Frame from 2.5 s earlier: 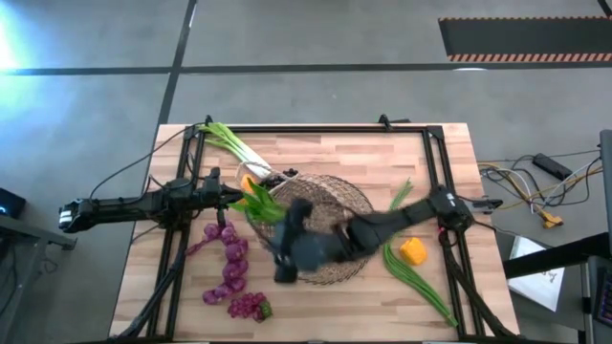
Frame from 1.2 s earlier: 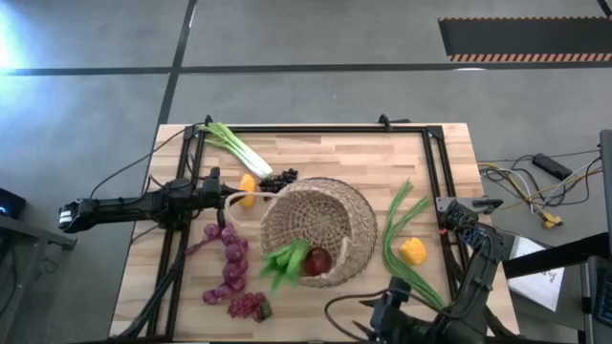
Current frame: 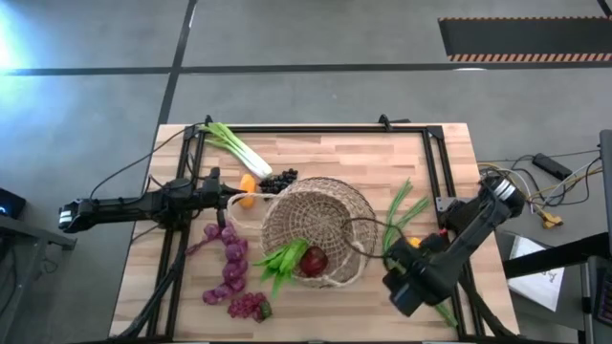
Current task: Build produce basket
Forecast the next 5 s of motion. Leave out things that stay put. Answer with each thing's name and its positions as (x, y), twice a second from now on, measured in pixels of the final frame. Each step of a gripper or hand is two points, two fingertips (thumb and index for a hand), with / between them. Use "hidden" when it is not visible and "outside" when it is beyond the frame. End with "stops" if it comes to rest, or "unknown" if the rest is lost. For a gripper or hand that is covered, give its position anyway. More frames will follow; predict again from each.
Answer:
yellow bell pepper: (412, 251) (412, 251) (412, 251) (411, 250) (380, 236) (323, 231) (299, 229) (300, 219) (301, 211) (305, 206) (306, 204)
robot's right gripper: (399, 268)/(418, 252) (411, 254)/(431, 241) (409, 254)/(427, 241) (408, 254)/(421, 244) (372, 240)/(385, 226) (315, 247)/(327, 226) (292, 229)/(300, 210) (292, 230)/(299, 211) (295, 230)/(303, 209) (294, 236)/(303, 212) (312, 297)/(323, 266)

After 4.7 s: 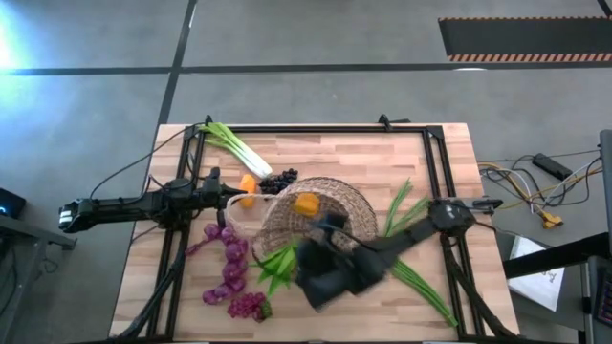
bundle of long green beans: (406, 253) (406, 253) (406, 253) (406, 253) (406, 253) (406, 253) (408, 251) (409, 249) (390, 232) (376, 220) (379, 225)
robot's right gripper: (295, 246)/(307, 221) (334, 317)/(343, 286) (374, 317)/(387, 297) (393, 282)/(408, 267) (385, 263)/(399, 249) (383, 266)/(397, 253) (388, 260)/(399, 251) (393, 255)/(394, 254) (376, 235)/(377, 234) (364, 221)/(364, 221) (377, 238)/(377, 238)

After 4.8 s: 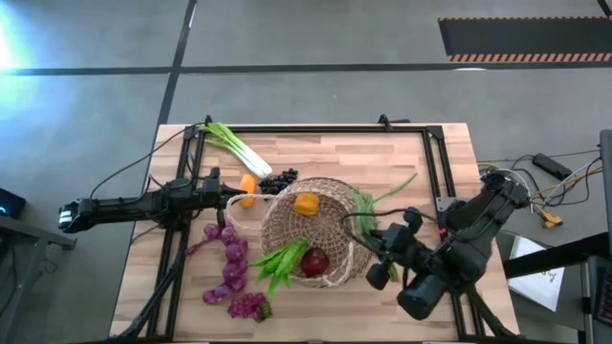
bundle of long green beans: (374, 224) (390, 229) (401, 233) (401, 233) (401, 234) (401, 234) (400, 232) (393, 227) (396, 216) (373, 213) (321, 224)
robot's right gripper: (362, 233)/(363, 232) (391, 241)/(392, 241) (390, 238)/(392, 236) (395, 264)/(406, 257) (411, 277)/(424, 266) (416, 275)/(423, 266) (413, 272)/(413, 272) (385, 261)/(386, 261) (389, 238)/(389, 237) (362, 215)/(363, 214) (291, 232)/(292, 231)

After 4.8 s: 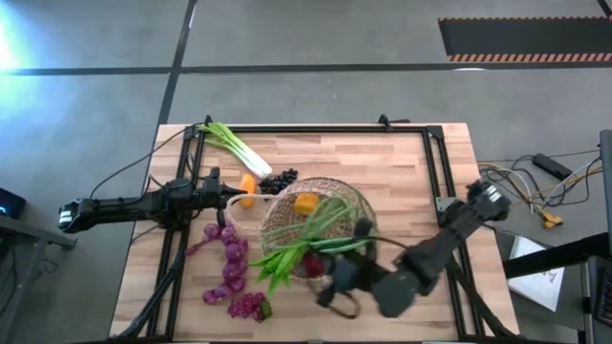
bundle of long green beans: (323, 228) (317, 216) (319, 216) (320, 215) (320, 216) (320, 217) (319, 217) (323, 212) (319, 215) stops
hand on the right: outside outside outside (34, 231)/(44, 239) (116, 153)/(123, 161) (218, 55)/(223, 64) (302, 54)/(297, 62) outside outside outside outside
robot's right gripper: (307, 237)/(308, 236) (281, 221)/(282, 220) (287, 236)/(288, 234) (294, 244)/(298, 231) (300, 250)/(305, 236) (309, 260)/(315, 245) (311, 282)/(315, 262) (310, 257)/(321, 240) (316, 281)/(320, 265) (302, 276)/(308, 261) (326, 275)/(334, 263)

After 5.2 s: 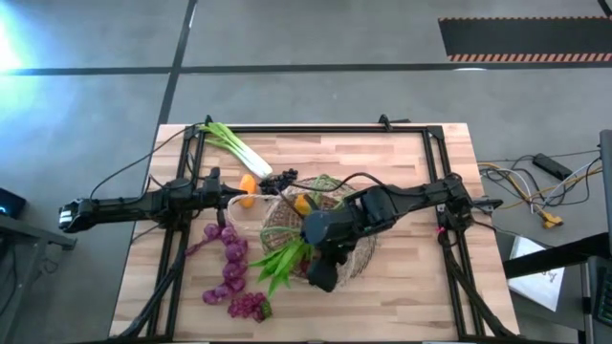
robot's right gripper: (312, 284)/(318, 271) (288, 296)/(290, 278) (292, 321)/(293, 298) (300, 300)/(302, 268) (335, 247)/(353, 224) (348, 243)/(364, 225) (358, 230)/(369, 219) (363, 215)/(368, 209) (353, 183)/(359, 179) (317, 179)/(322, 174) (307, 245)/(309, 241)

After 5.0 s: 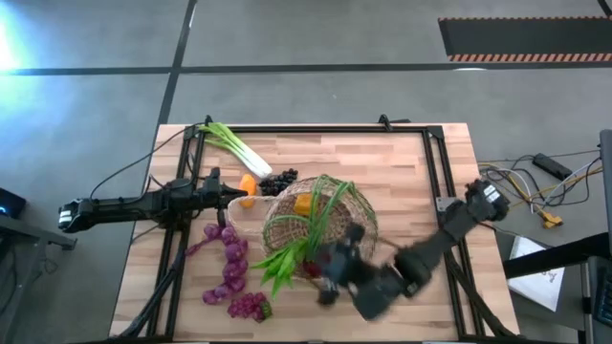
robot's right gripper: (307, 245)/(309, 241) outside outside (265, 342)/(265, 334) (267, 332)/(269, 314) (269, 337)/(271, 319) (260, 318)/(264, 300) (259, 314)/(261, 304) (256, 311)/(256, 311) (257, 319)/(257, 319) (295, 291)/(295, 291)

